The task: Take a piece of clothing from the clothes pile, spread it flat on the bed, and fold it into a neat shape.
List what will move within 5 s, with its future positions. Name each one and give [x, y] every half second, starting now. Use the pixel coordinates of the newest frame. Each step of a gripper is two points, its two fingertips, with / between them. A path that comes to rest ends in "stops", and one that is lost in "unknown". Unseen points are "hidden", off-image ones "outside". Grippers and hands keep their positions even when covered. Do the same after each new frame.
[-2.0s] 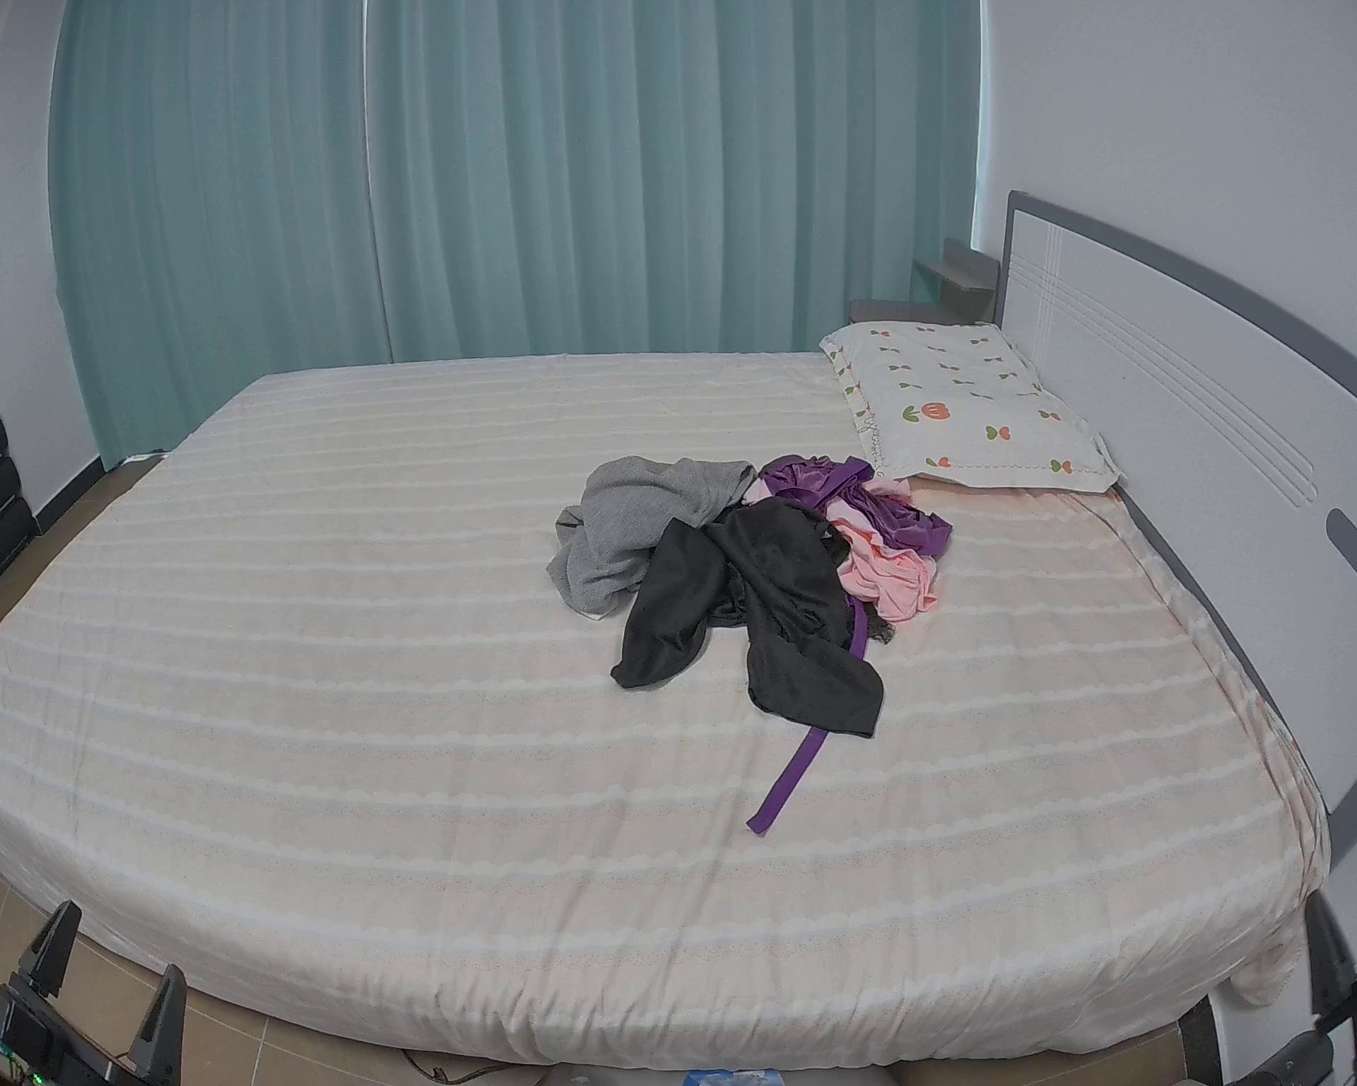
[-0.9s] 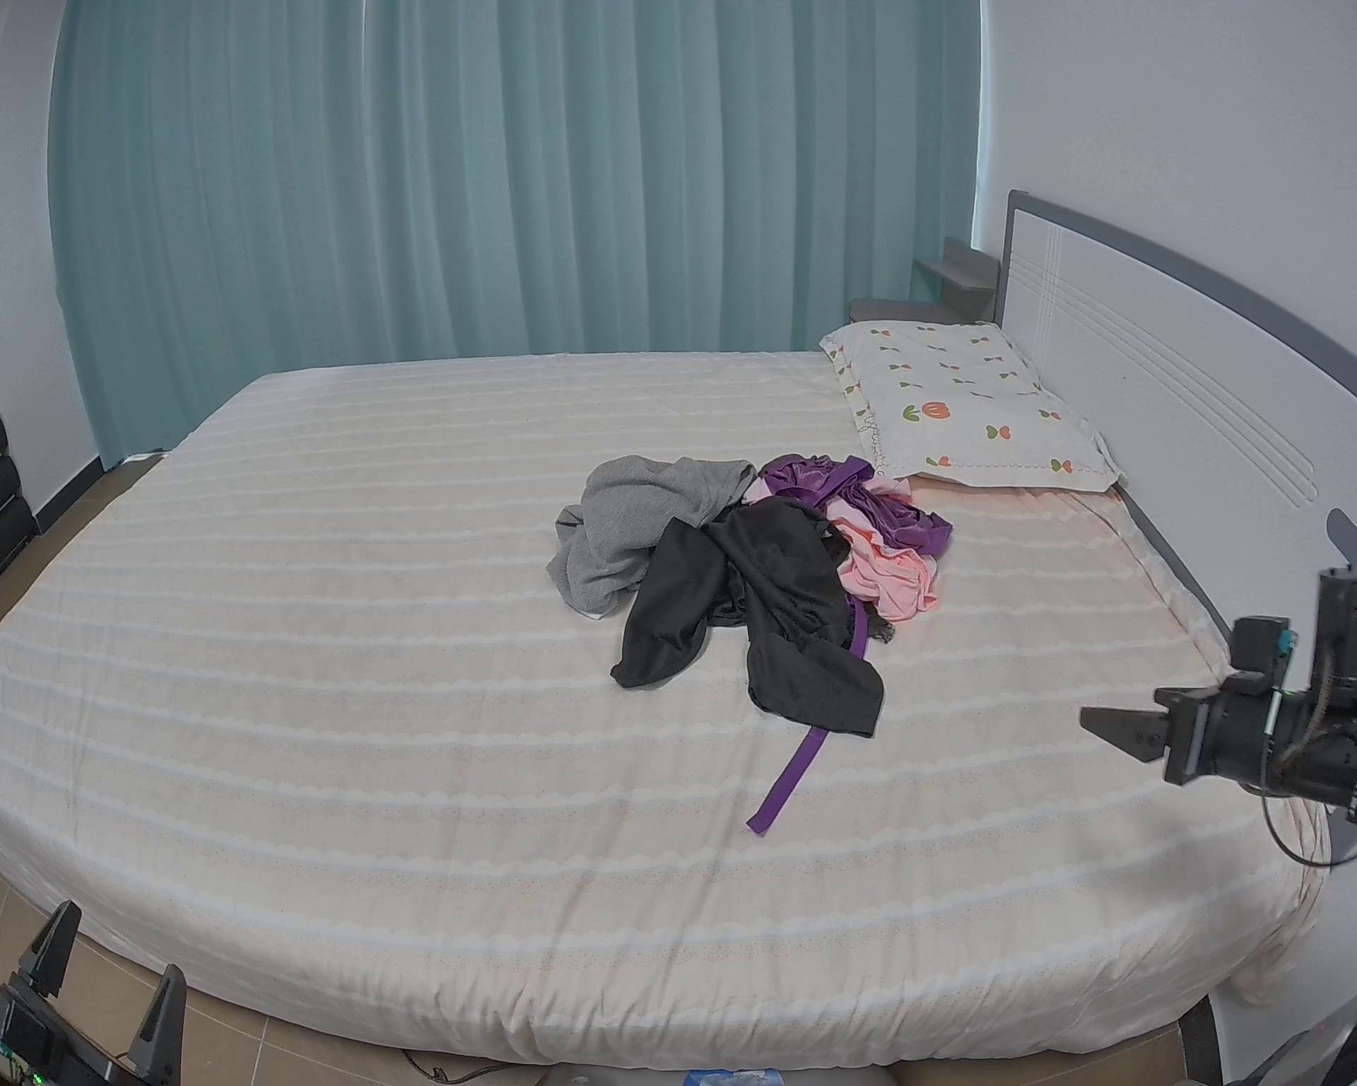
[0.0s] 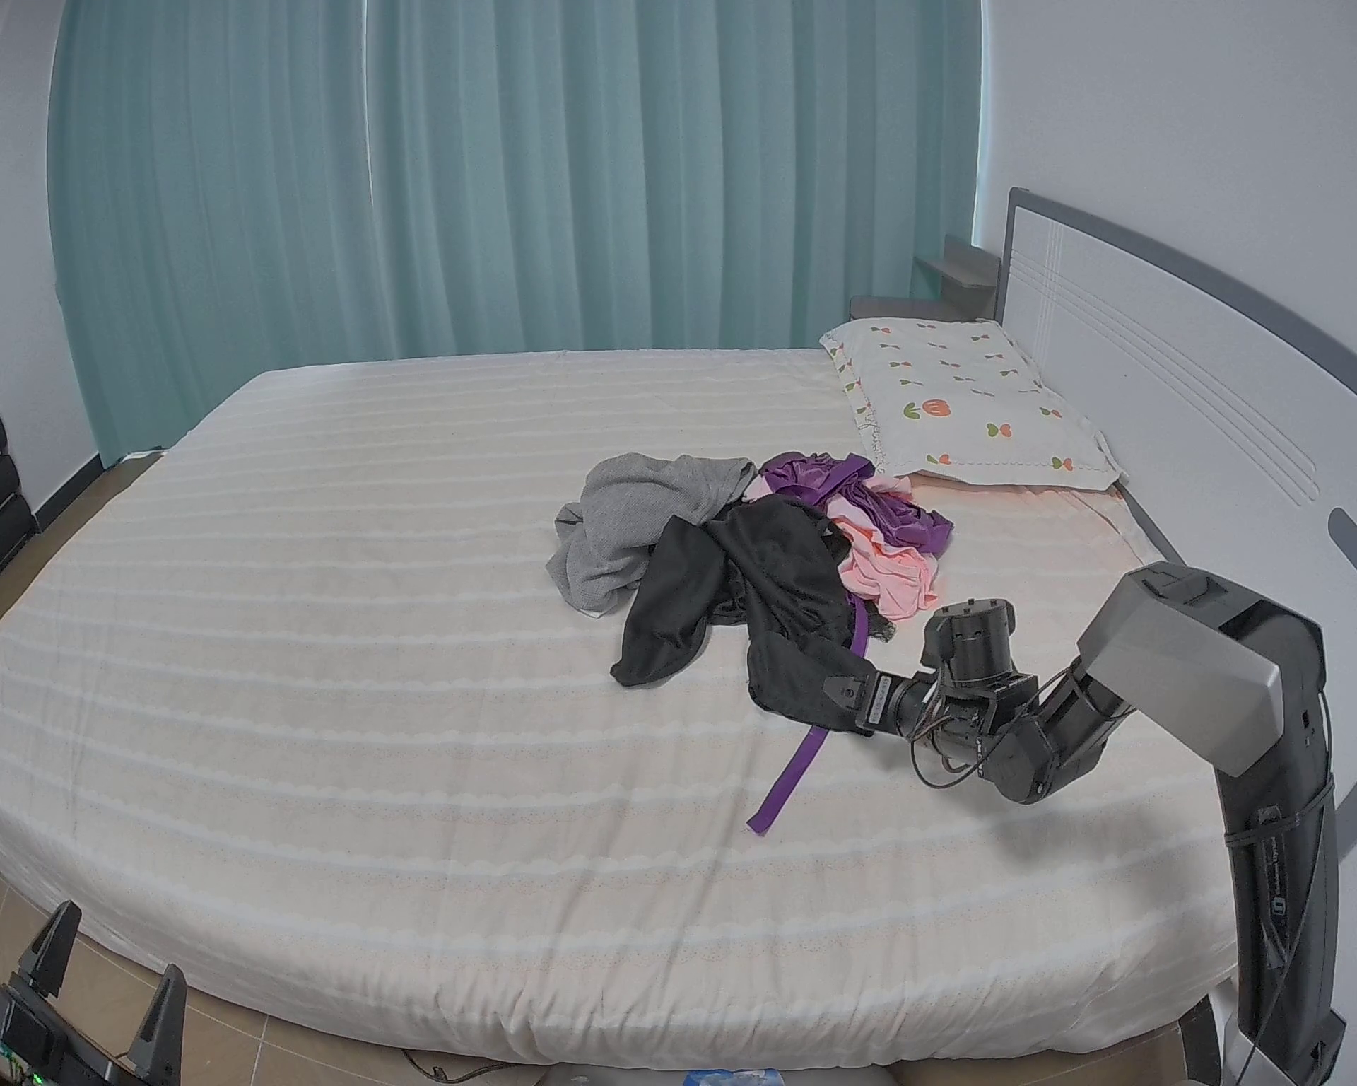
black T-shirt: [753, 602] [753, 602] [753, 602] [753, 600] [751, 600] [765, 616] [793, 608] [802, 587] stops
robot's left gripper: [78, 908]/[176, 969] [78, 908]/[176, 969] [78, 908]/[176, 969] [78, 908]/[176, 969] [78, 908]/[176, 969] [78, 907]/[175, 969] [79, 908]/[178, 970] [65, 904]/[158, 951] [78, 906]/[169, 959] [100, 811]/[178, 852] [279, 746]/[376, 764]
robot's right gripper: [833, 685]/[908, 704] [815, 680]/[886, 705] [822, 693]/[849, 702] [851, 693]/[855, 695] [849, 632]/[853, 636] [849, 509]/[852, 513] [861, 348]/[864, 351] [856, 351]/[859, 355] [862, 357]/[864, 361] [862, 361]/[865, 364] [861, 346]/[864, 350]

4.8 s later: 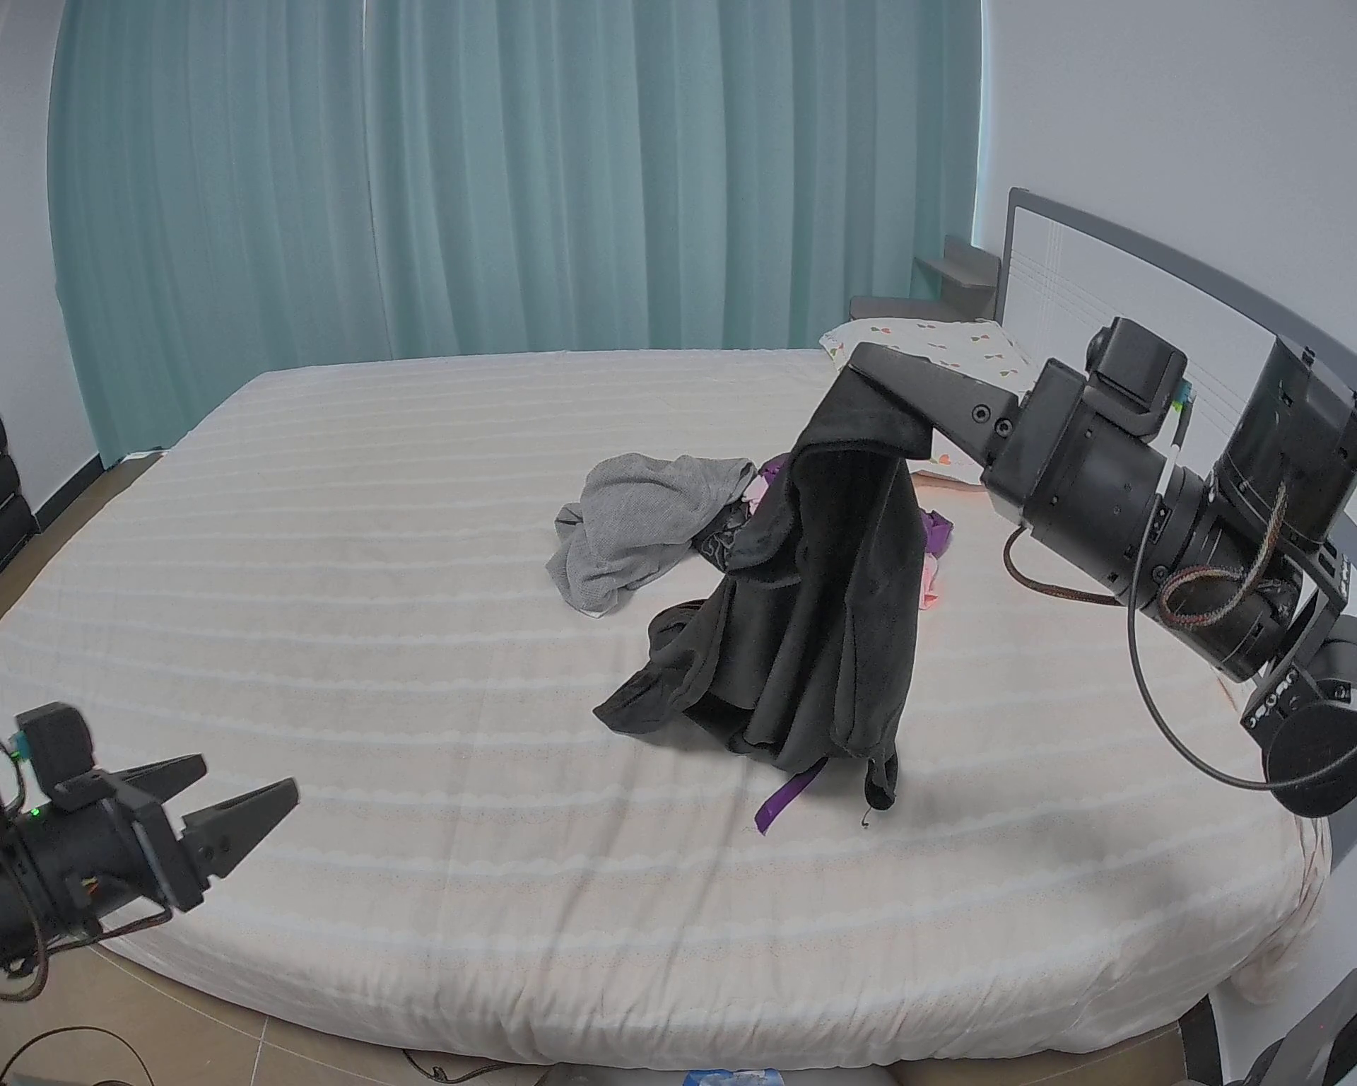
black T-shirt: [806, 598] [812, 585] [824, 568] [832, 567] [826, 625] [805, 700] [783, 721] [762, 742] [748, 738] [742, 721] [760, 725]
robot's left gripper: [203, 768]/[292, 794] [415, 729]/[521, 744] [604, 715]/[705, 725] [621, 699]/[706, 697] [618, 699]/[625, 698] [550, 538]/[557, 535] [536, 566]/[543, 563] [551, 701]/[558, 698] [568, 729]/[574, 725] stops
robot's right gripper: [860, 357]/[863, 361] [870, 329]/[873, 333] [895, 276]/[897, 281] [906, 265]/[909, 270] [940, 321]/[942, 325] [942, 396]/[945, 399] [960, 539]/[963, 542] [949, 647]/[952, 650] [940, 668]/[943, 672] [927, 684]/[931, 687] [929, 678]/[933, 681]

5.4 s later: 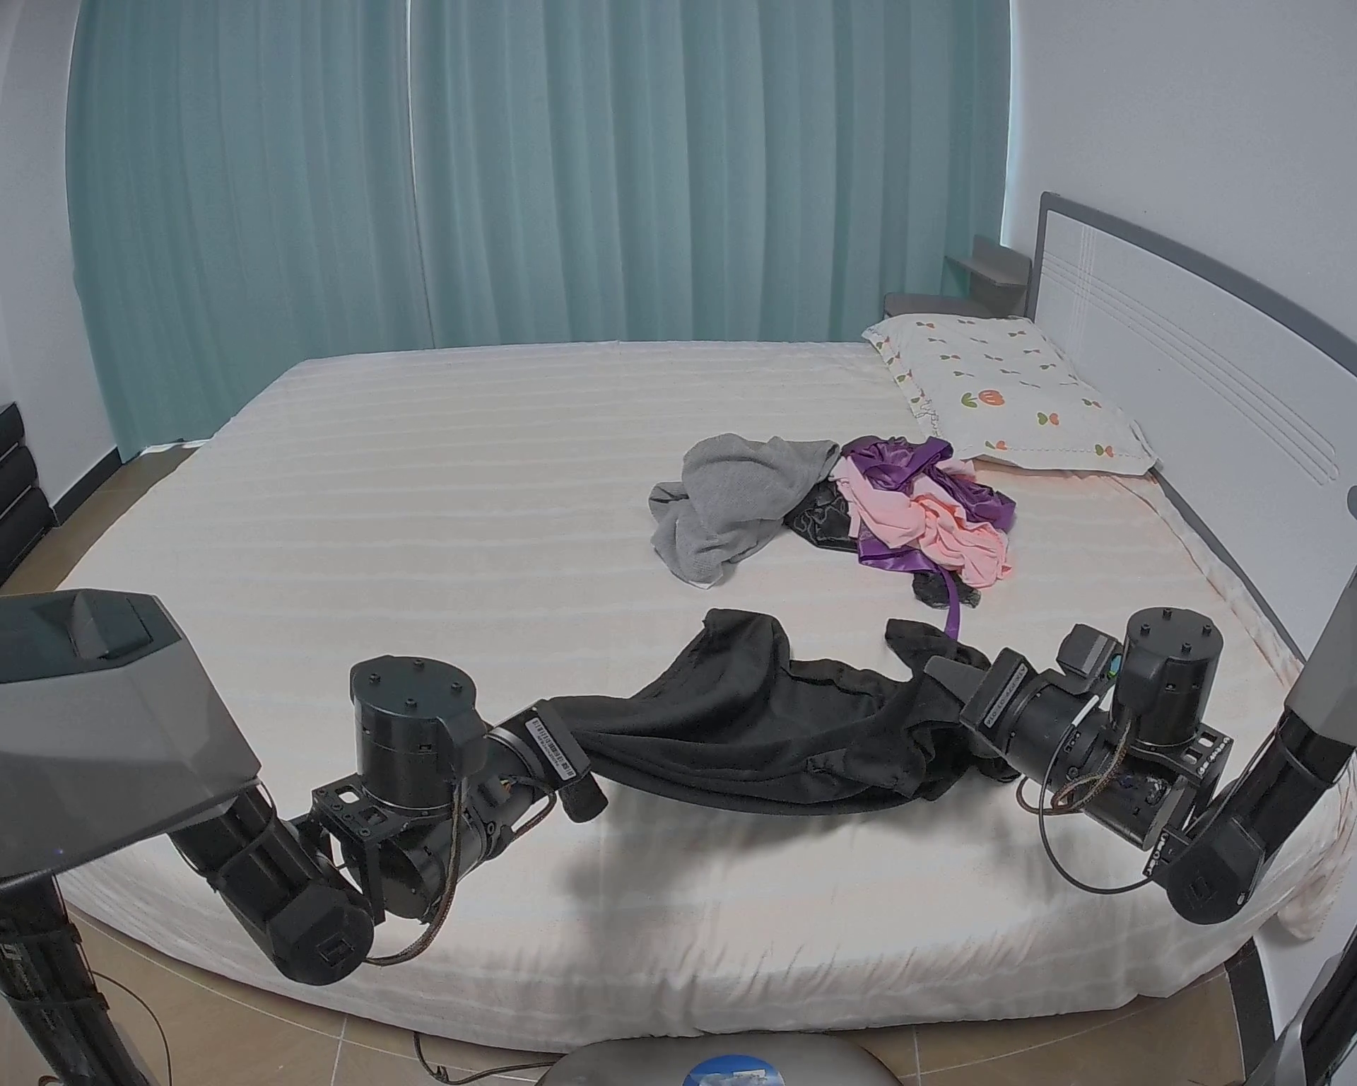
black T-shirt: [778, 730] [780, 738] [785, 742] [796, 747] [805, 754] [813, 754] [810, 737] [799, 702] [789, 667] [779, 650] [775, 707]
robot's left gripper: [555, 718]/[561, 715] [538, 716]/[544, 713] [532, 719]/[538, 715] [531, 721]/[537, 718] [524, 728]/[530, 725] [499, 731]/[505, 728] [483, 701]/[489, 698] [436, 600]/[443, 596] [452, 484]/[459, 479] [520, 494]/[525, 489] [562, 582]/[567, 578]
robot's right gripper: [933, 667]/[937, 670] [932, 669]/[935, 672] [936, 660]/[939, 663] [939, 656]/[942, 659] [936, 632]/[939, 636] [939, 640]/[942, 643] [1026, 590]/[1029, 593] [1173, 392]/[1175, 398] [1127, 279]/[1129, 284] [1029, 353]/[1032, 357] [962, 497]/[965, 499]

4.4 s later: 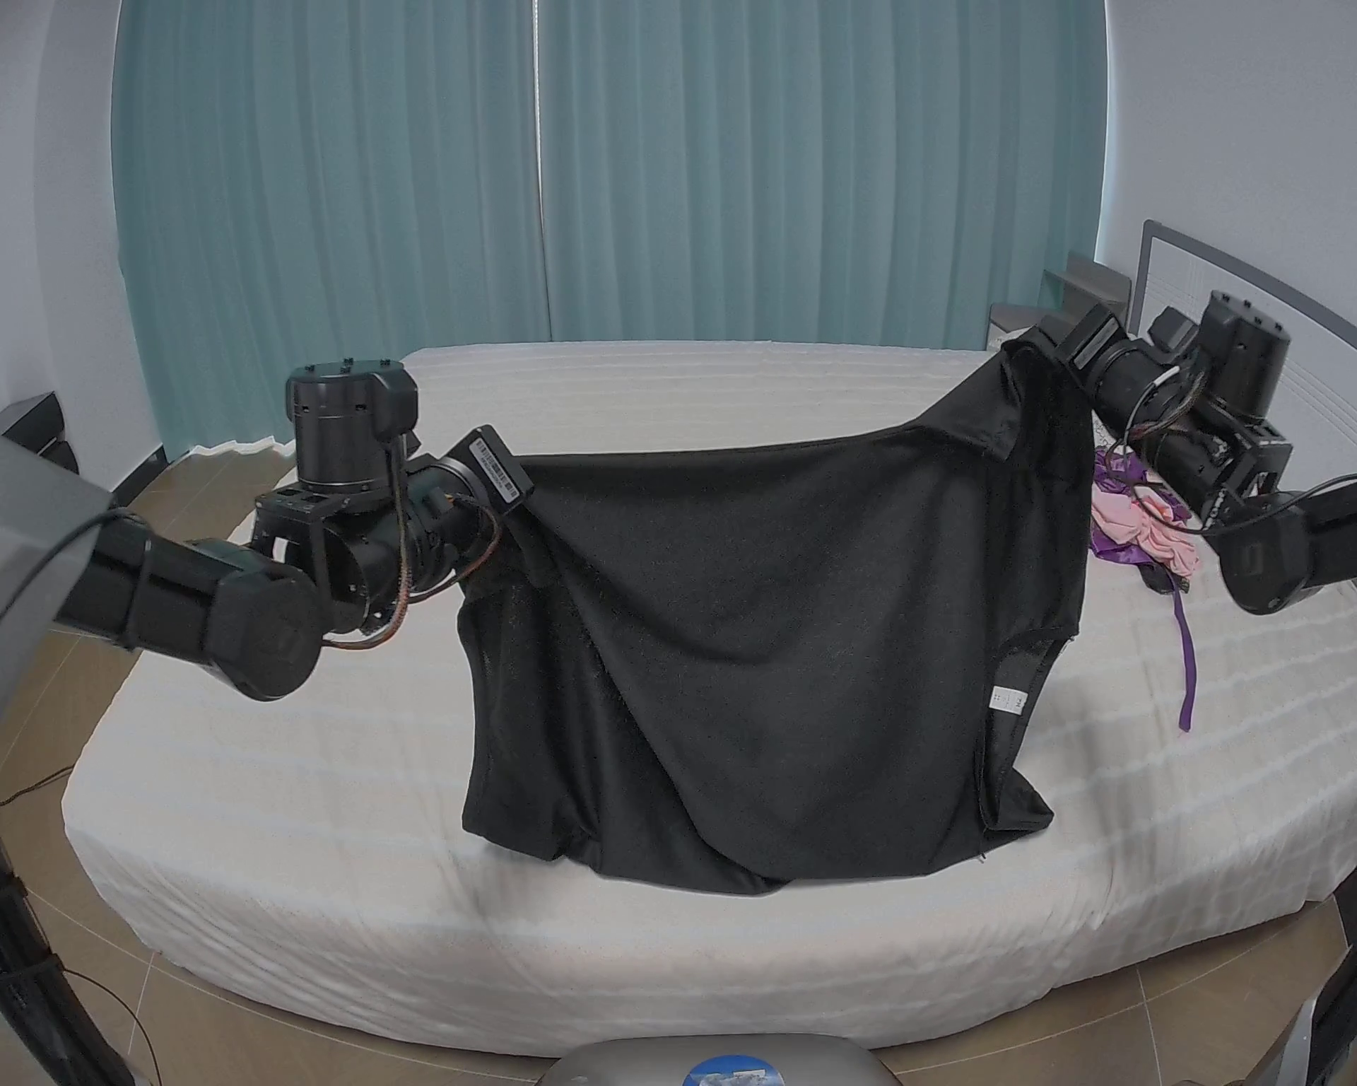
black T-shirt: [780, 638] [776, 696] [772, 753] [768, 785] [765, 783] [765, 783] [765, 783] [766, 781] [767, 779] [778, 755] [774, 766]
robot's left gripper: [505, 481]/[511, 476] [557, 564]/[561, 560] [541, 673]/[604, 623] [489, 686]/[552, 623] [455, 687]/[511, 619] [449, 737]/[496, 658] [453, 762]/[493, 679] stops
robot's right gripper: [1045, 330]/[1048, 334] [970, 470]/[973, 473] [918, 569]/[973, 604] [973, 552]/[1009, 619] [986, 565]/[1022, 633] [953, 628]/[999, 693] [971, 642]/[1028, 691] [964, 650]/[1022, 684] [975, 633]/[979, 635] [976, 530]/[980, 532] [947, 579]/[1006, 616]

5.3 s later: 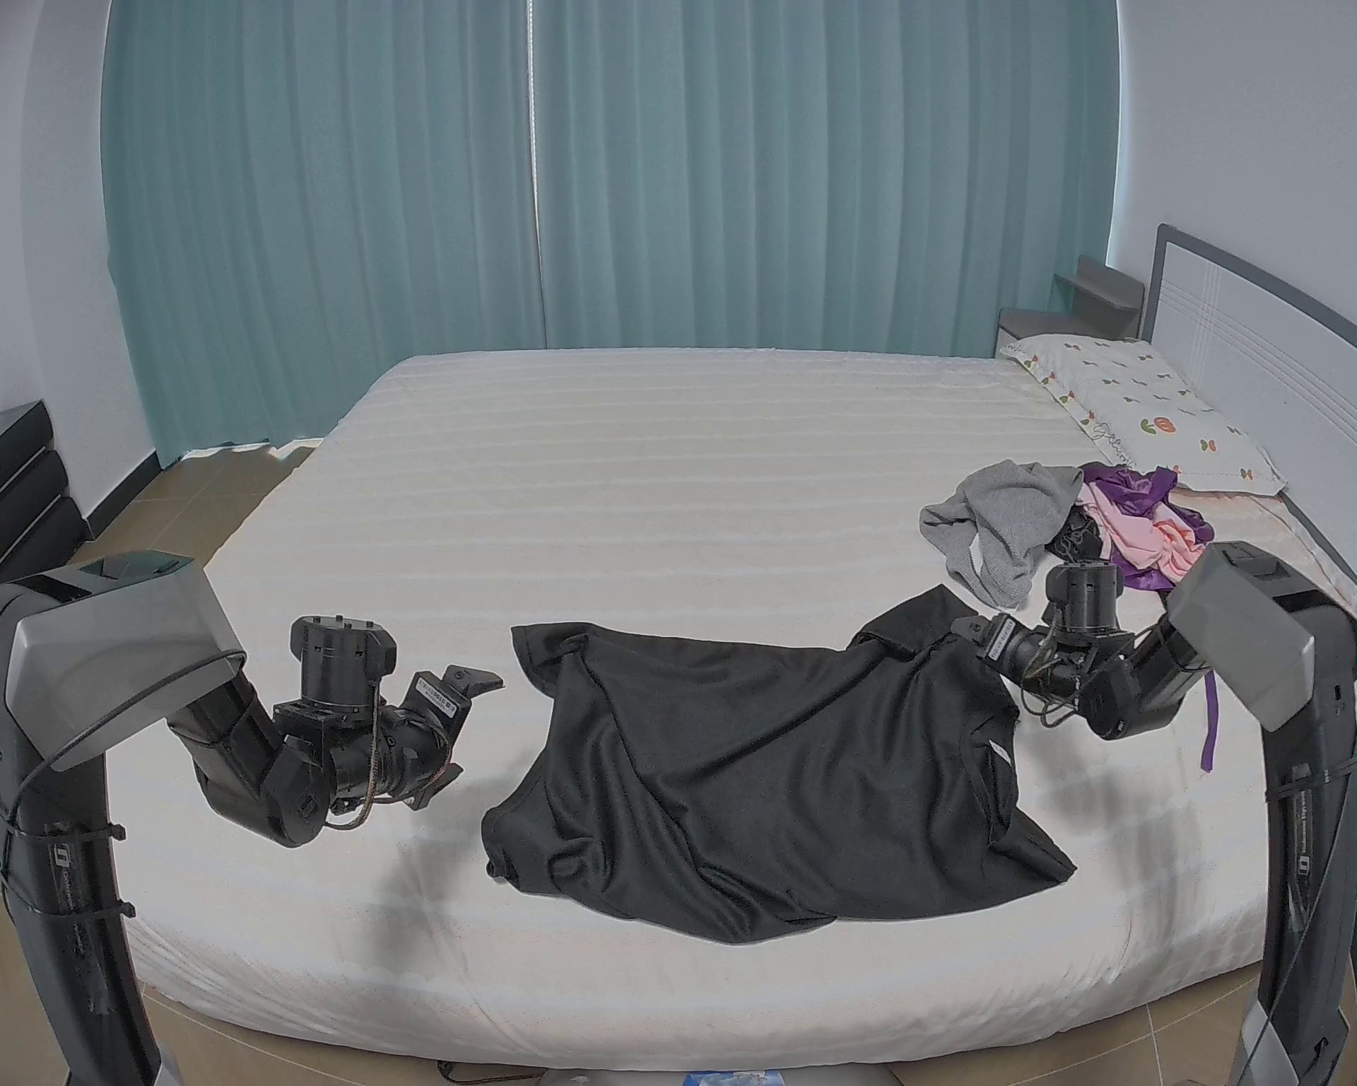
black T-shirt: [774, 766] [774, 766] [774, 723] [774, 702] [727, 704] [720, 711] [717, 713] [715, 711] [715, 704] [715, 697] [721, 660]
robot's left gripper: [459, 768]/[498, 685] [456, 781]/[495, 699] [456, 824]/[499, 745] [465, 821]/[509, 741] [457, 820]/[511, 749] [440, 797]/[502, 736] [460, 756]/[463, 752] [443, 733]/[446, 729] [442, 741]/[445, 737] [435, 727]/[439, 723] [412, 659]/[415, 654]
robot's right gripper: [958, 630]/[1016, 670] [990, 698]/[1042, 753] [1025, 725]/[1075, 782] [1022, 745]/[1072, 797] [1018, 759]/[1069, 810] [1014, 761]/[1065, 812] [996, 762]/[1050, 808] [938, 755]/[1003, 783] [937, 762]/[944, 763] [967, 648]/[971, 650] [991, 560]/[995, 562]

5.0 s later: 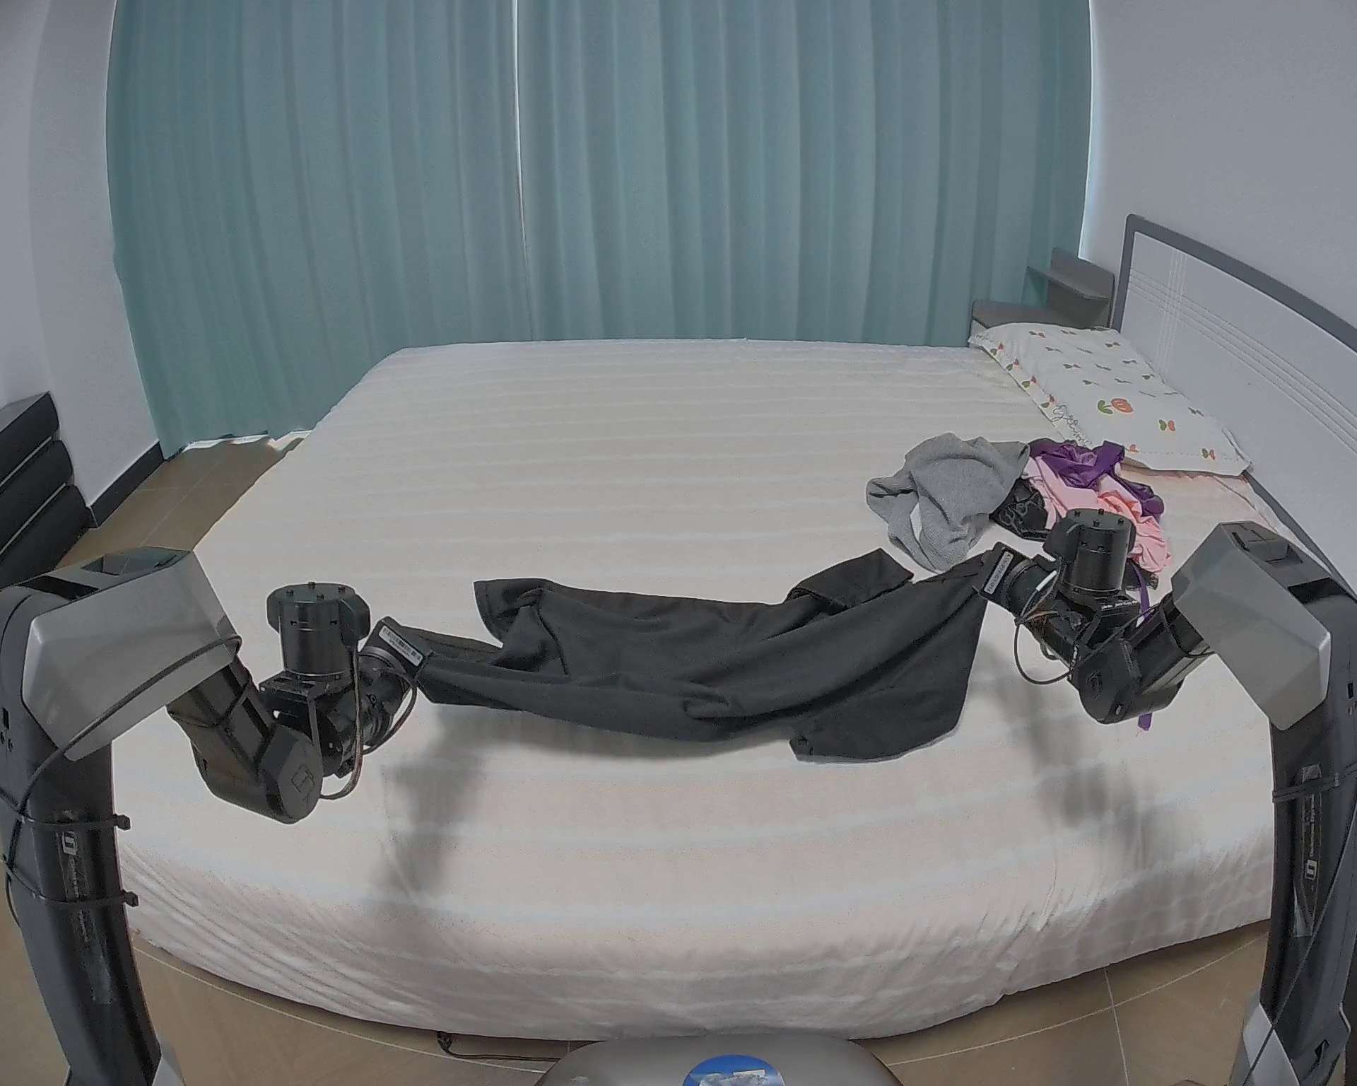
black T-shirt: [721, 660] [712, 661] [708, 663] [706, 665] [708, 669] [713, 674] [717, 679] [735, 715] [738, 753] [725, 777] [725, 781]
robot's left gripper: [412, 659]/[415, 654] [407, 655]/[410, 650] [413, 678]/[415, 674] [414, 689]/[416, 685] [413, 690]/[415, 685] [411, 692]/[414, 688] [395, 703]/[398, 699] [392, 779]/[397, 776] [376, 848]/[382, 846] [394, 875]/[399, 874] [396, 877]/[401, 875]
robot's right gripper: [991, 560]/[995, 562] [955, 572]/[997, 595] [932, 637]/[990, 667] [891, 692]/[952, 717] [883, 706]/[932, 725] [917, 714]/[920, 716] [982, 718]/[985, 720] [1063, 757]/[1066, 759] [1080, 831]/[1083, 832] [1017, 857]/[1072, 868] [990, 810]/[1050, 829]

